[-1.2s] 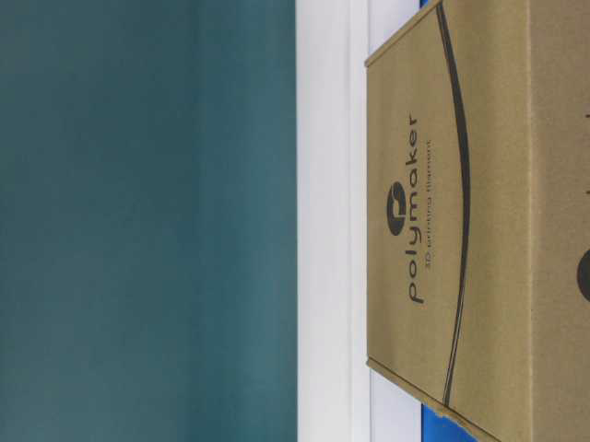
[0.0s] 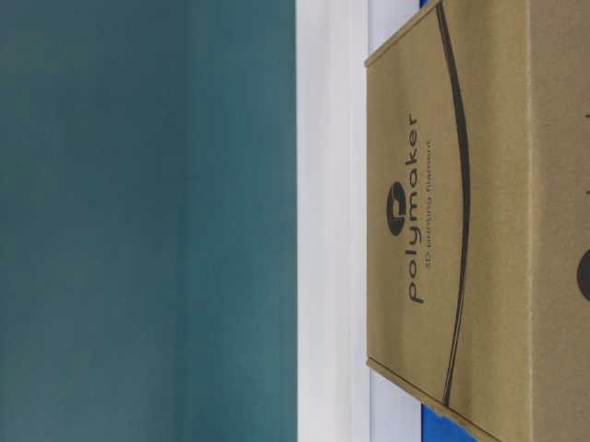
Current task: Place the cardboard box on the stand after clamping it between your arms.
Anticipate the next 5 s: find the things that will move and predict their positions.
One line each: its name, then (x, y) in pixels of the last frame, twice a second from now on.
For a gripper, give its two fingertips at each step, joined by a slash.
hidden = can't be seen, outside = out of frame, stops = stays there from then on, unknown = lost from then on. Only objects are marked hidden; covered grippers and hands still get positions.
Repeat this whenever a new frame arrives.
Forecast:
brown Polymaker cardboard box: (510, 216) (502, 215) (495, 213) (446, 213) (264, 212) (244, 208) (249, 205) (250, 201) (245, 205) (233, 227) (242, 232)
left gripper: outside outside outside (439, 409)/(409, 381) (241, 411)/(232, 377) (239, 408)/(227, 374) (249, 394)/(237, 366) (249, 377)/(239, 357) (255, 371)/(243, 351) (230, 360)/(225, 346) (237, 355)/(232, 342)
right gripper: outside outside outside (430, 6)/(401, 30) (250, 10)/(237, 37) (246, 17)/(229, 46) (255, 26)/(238, 58) (258, 35)/(241, 71) (233, 67)/(222, 94) (258, 89)/(243, 109) (277, 97)/(261, 116)

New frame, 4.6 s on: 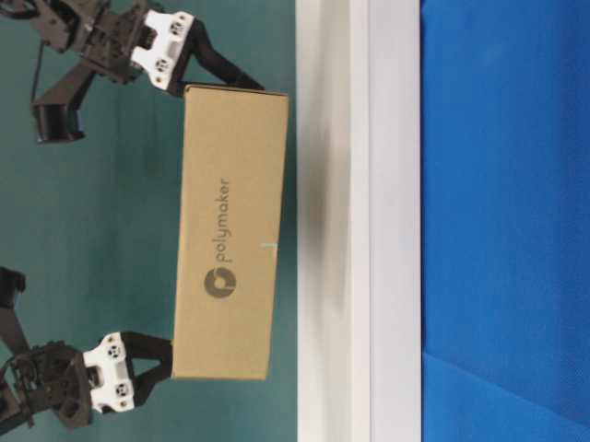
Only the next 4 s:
brown Polymaker cardboard box: (230, 233) (245, 232) (284, 213) (290, 208) (289, 207) (293, 207) stops
left gripper: (222, 357)/(219, 345) (241, 355)/(236, 341) (274, 341)/(267, 328) (281, 341)/(274, 329) (283, 344)/(275, 333) (246, 369)/(240, 364) (172, 400)/(161, 391) outside outside
right gripper: (267, 93)/(251, 111) (279, 98)/(264, 118) (297, 84)/(282, 108) (296, 78)/(282, 101) (291, 74)/(278, 95) (270, 43)/(260, 54) (175, 16)/(167, 24) outside outside

